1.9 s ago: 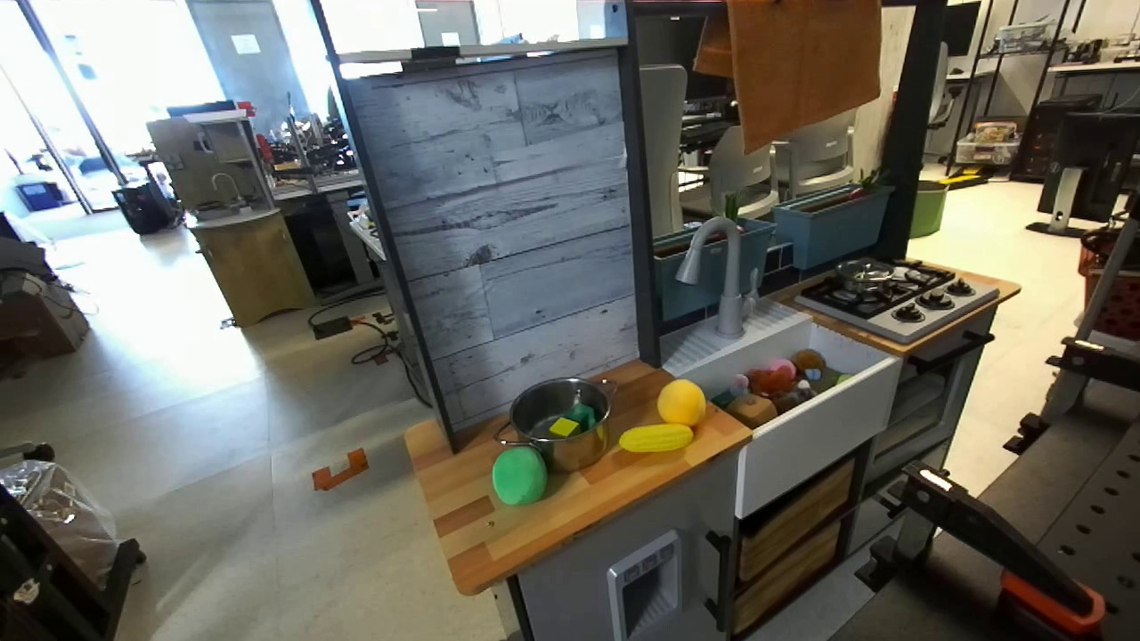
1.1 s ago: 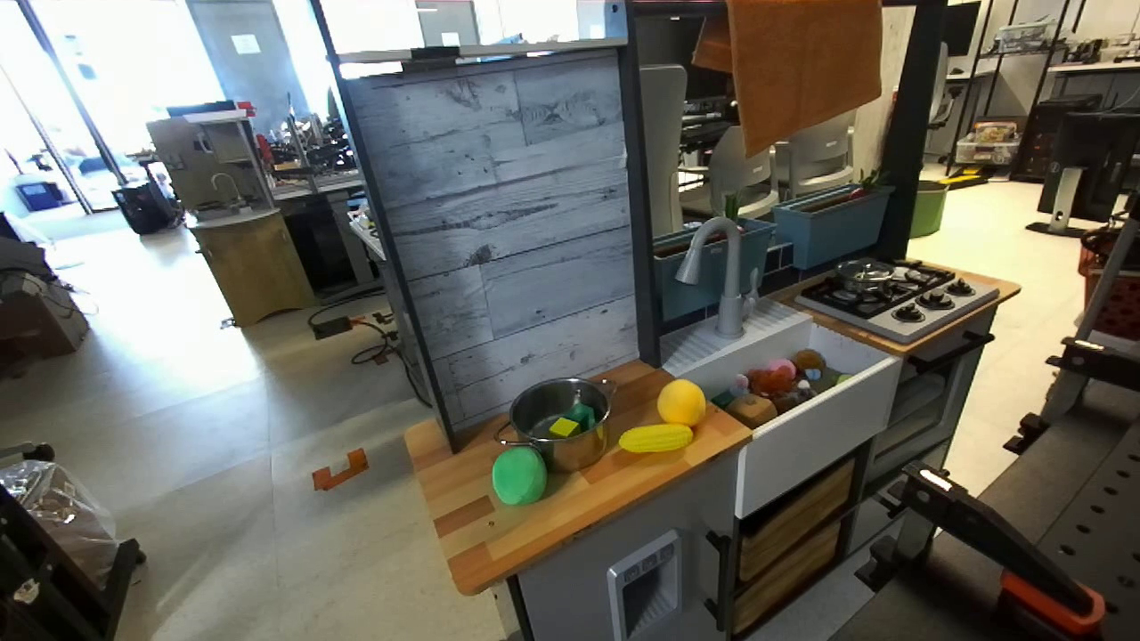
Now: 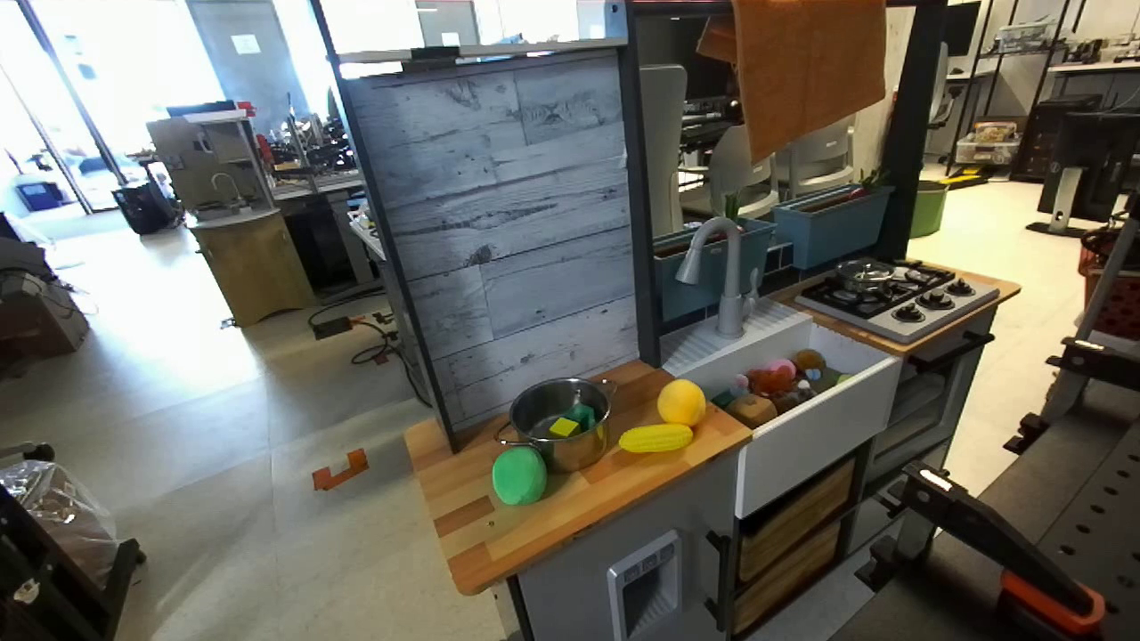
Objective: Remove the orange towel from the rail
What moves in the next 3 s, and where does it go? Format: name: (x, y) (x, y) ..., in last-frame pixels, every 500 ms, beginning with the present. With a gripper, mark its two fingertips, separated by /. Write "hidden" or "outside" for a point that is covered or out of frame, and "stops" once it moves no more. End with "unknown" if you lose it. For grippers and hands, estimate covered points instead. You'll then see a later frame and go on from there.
orange towel: (802, 66) (813, 69) (826, 128) (832, 287) (835, 328) stops
robot gripper: outside (782, 7)/(789, 5) (811, 50)/(819, 48) (829, 82)/(842, 77) (827, 91)/(859, 77) stops

